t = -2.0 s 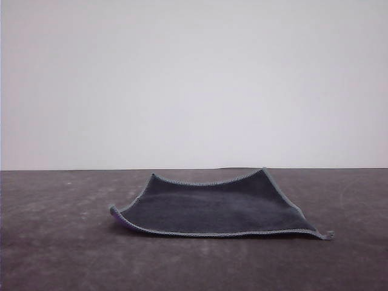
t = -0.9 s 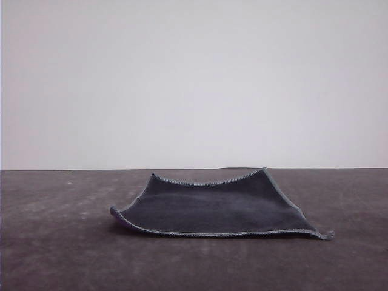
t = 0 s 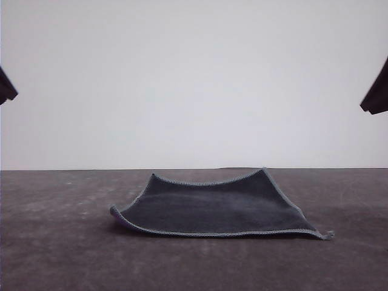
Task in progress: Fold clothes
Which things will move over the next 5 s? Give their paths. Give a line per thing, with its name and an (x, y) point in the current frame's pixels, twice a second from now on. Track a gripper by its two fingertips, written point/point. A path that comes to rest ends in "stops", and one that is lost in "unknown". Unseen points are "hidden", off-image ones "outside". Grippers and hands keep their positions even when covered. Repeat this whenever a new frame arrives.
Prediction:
grey and purple cloth: (218, 209) (218, 209) (218, 209) (218, 209) (218, 209) (218, 209) (218, 209) (219, 206) (217, 201) (214, 194) (214, 193)
robot's left gripper: outside/(18, 90) outside/(22, 80) (18, 154)/(49, 133) (89, 176)/(113, 159) (131, 194)/(151, 181) (158, 189)/(175, 176) (168, 188)/(169, 187) (164, 185)/(164, 185) (160, 178)/(160, 178) (161, 151)/(162, 151) (168, 156)/(168, 156)
robot's right gripper: (357, 102)/(374, 111) (355, 99)/(380, 111) (351, 119)/(379, 138) (306, 158)/(329, 177) (272, 162)/(290, 176) (252, 169)/(268, 183) (247, 180)/(251, 183) (252, 183)/(253, 183) (252, 173)/(252, 173) (257, 164)/(258, 164) (264, 160)/(264, 161)

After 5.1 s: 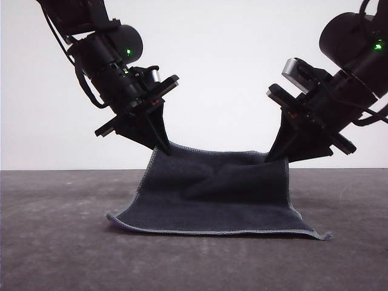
grey and purple cloth: (214, 193) (211, 191) (211, 199) (212, 205) (213, 211) (214, 218) (214, 218) (214, 217) (201, 213) (176, 205) (158, 202)
robot's left gripper: (169, 154)/(170, 154) (149, 158)/(149, 158) (134, 196)/(144, 190) (104, 161)/(124, 148) (23, 114)/(43, 102) outside/(4, 106) outside/(4, 106) outside/(6, 103) stops
robot's right gripper: (264, 164)/(264, 164) (249, 162)/(249, 162) (265, 160)/(277, 168) (286, 128)/(299, 139) (310, 116)/(326, 130) (314, 160)/(344, 183) (281, 195)/(306, 219) (280, 213)/(283, 217) (264, 187)/(265, 187) (181, 150)/(181, 150) (127, 125)/(142, 147)

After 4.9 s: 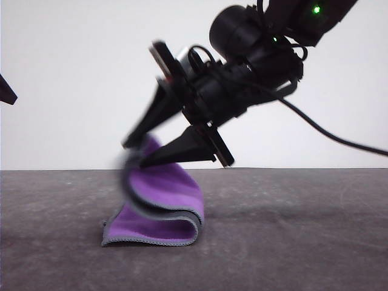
grey and purple cloth: (159, 199) (152, 211) stops
robot's left gripper: outside/(6, 102) outside/(6, 102) outside/(6, 102) outside outside outside outside stops
robot's right gripper: (121, 137)/(137, 159) (212, 107)/(229, 122) (301, 112)/(319, 120) (332, 149)/(333, 149) (329, 144)/(330, 144) (328, 143)/(329, 143) (328, 143)/(329, 143) (328, 143)/(329, 143) (331, 134)/(332, 134) outside outside

